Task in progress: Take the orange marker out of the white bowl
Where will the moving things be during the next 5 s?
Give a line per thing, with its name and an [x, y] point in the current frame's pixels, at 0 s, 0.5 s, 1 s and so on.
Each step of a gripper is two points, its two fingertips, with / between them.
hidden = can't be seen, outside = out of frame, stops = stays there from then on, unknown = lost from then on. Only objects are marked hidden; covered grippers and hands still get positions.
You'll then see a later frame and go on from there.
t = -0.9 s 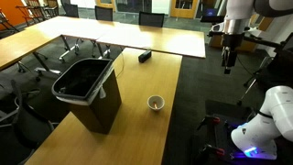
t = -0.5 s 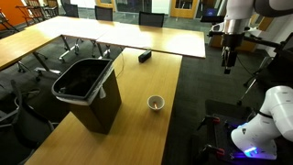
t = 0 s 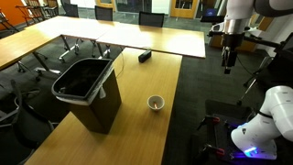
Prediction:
orange marker: [155, 105] [155, 105] [155, 105] [155, 105] [155, 105] [155, 105] [155, 105] [155, 105] [156, 105] [157, 102] [157, 113]
gripper: [223, 66]/[226, 73] [223, 66]/[226, 73] [221, 67]/[224, 74] [187, 85]/[181, 91] [168, 95]/[157, 99] [166, 97]/[154, 98] [165, 102]/[154, 102] [160, 106]/[151, 106] [157, 106]/[154, 106] [157, 104]/[155, 104] [159, 113]/[157, 114]

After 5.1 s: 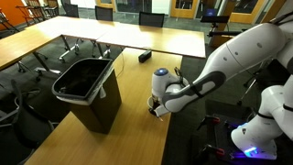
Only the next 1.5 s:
orange marker: [157, 115] [157, 118] [156, 121] [155, 124]
gripper: [159, 115]/[158, 116] [156, 120]/[155, 121] [157, 117]/[151, 122] [166, 100]/[159, 109]

